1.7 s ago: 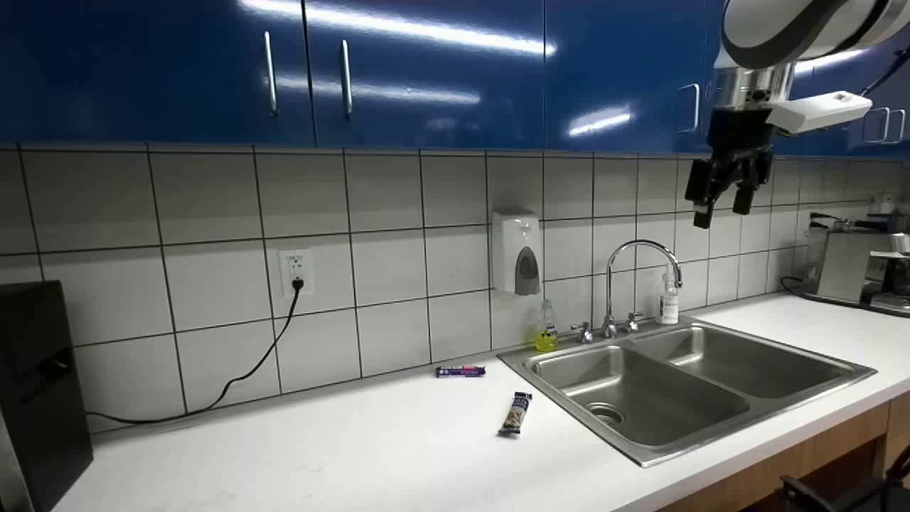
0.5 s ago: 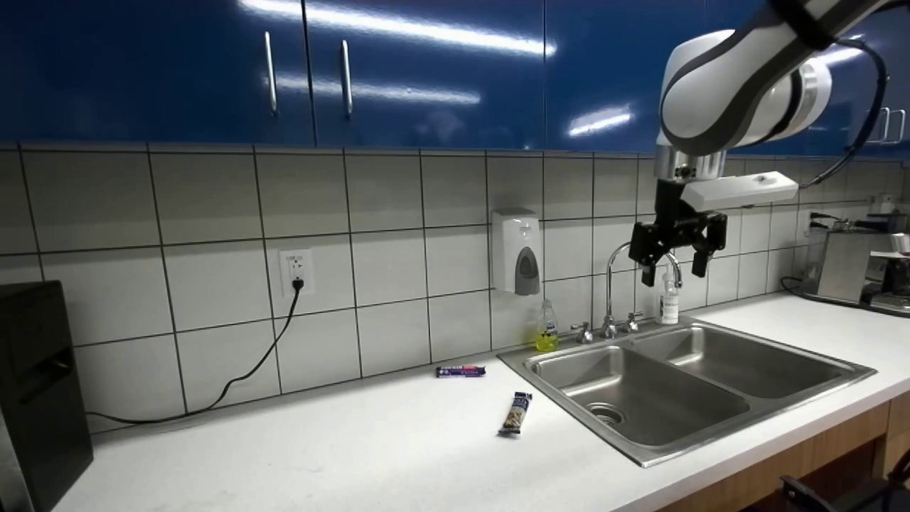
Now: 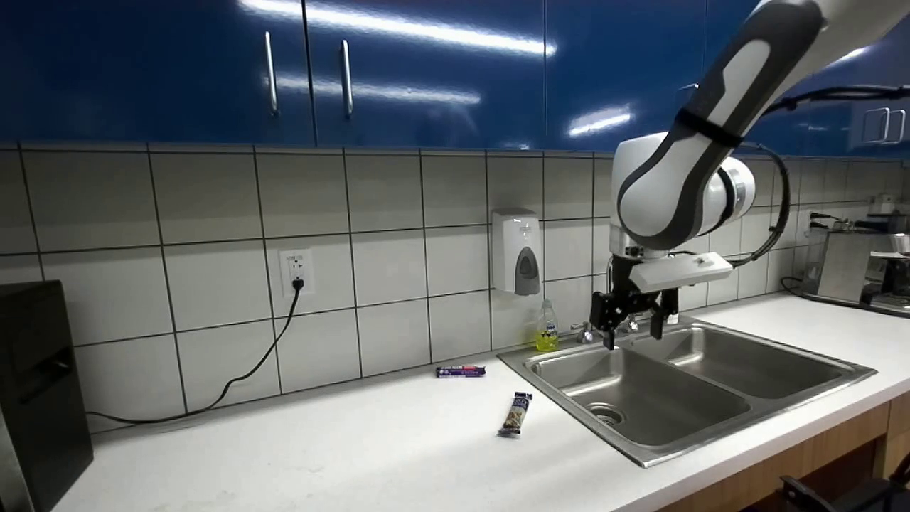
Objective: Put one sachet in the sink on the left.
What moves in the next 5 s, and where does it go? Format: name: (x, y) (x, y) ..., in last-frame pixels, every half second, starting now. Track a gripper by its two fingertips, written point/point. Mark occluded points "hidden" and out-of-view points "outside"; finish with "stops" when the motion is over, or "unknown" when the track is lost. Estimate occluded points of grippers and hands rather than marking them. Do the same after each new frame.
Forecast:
gripper: (652, 335)/(611, 347) (630, 370)/(591, 383) (610, 383)/(573, 395) (586, 385)/(550, 398) (580, 385)/(544, 398) (577, 385)/(541, 397) (558, 391)/(522, 402) (547, 395)/(511, 403) (543, 399)/(505, 403) (536, 404)/(497, 405) (540, 410)/(501, 410)

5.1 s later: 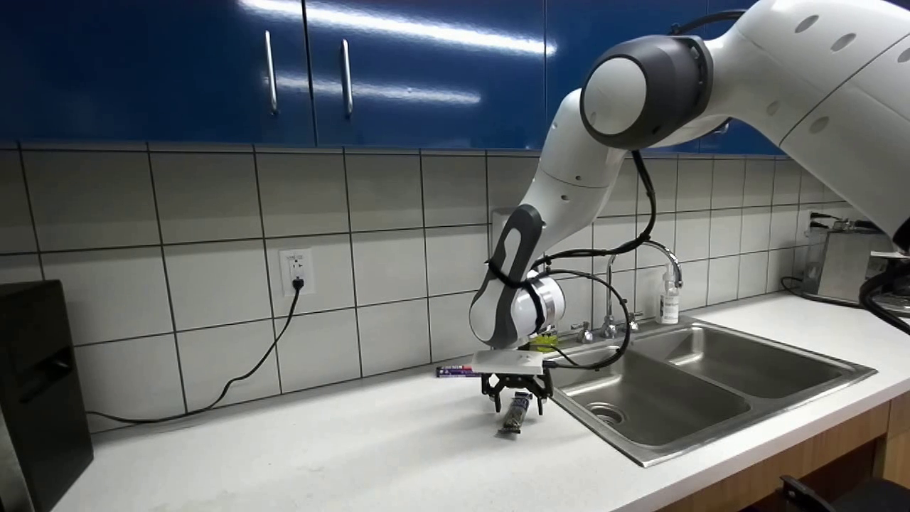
dark blue and gold snack sachet: (516, 414) (516, 414) (516, 414) (516, 413) (516, 412) (519, 398) (525, 382) (548, 377) (579, 376) (610, 375) (637, 378)
gripper: (540, 410)/(501, 410) (539, 408)/(501, 406) (535, 410)/(504, 408) (526, 412)/(513, 411) (526, 412)/(513, 411) (527, 396)/(515, 396) (531, 378)/(518, 378) (553, 370)/(540, 372) (594, 368)/(582, 370) (636, 364)/(623, 366) (639, 372)/(627, 374)

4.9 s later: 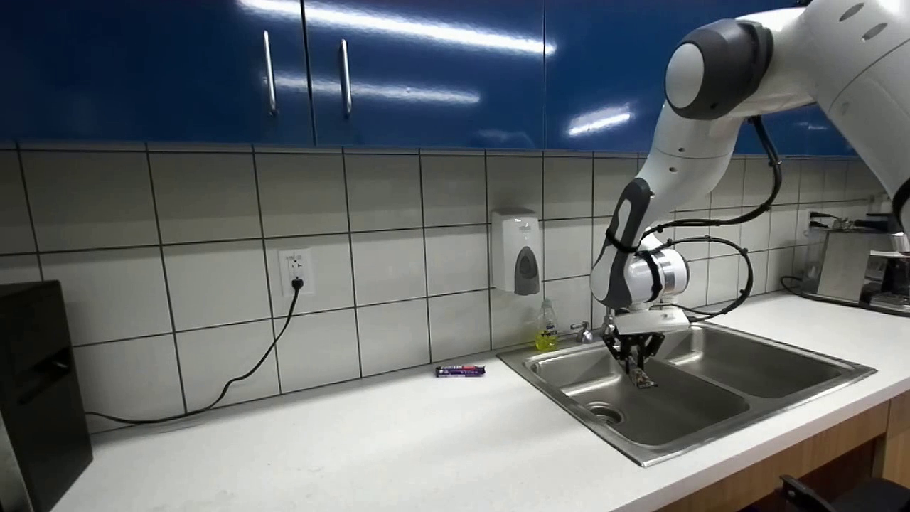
dark blue and gold snack sachet: (637, 374) (635, 405) (633, 431) (626, 430) stops
gripper: (640, 370)/(628, 371) (635, 401)/(624, 403) (636, 428)/(625, 431) (640, 432)/(620, 437) (647, 396)/(614, 405) (666, 366)/(631, 377) (674, 352)/(640, 368) stops

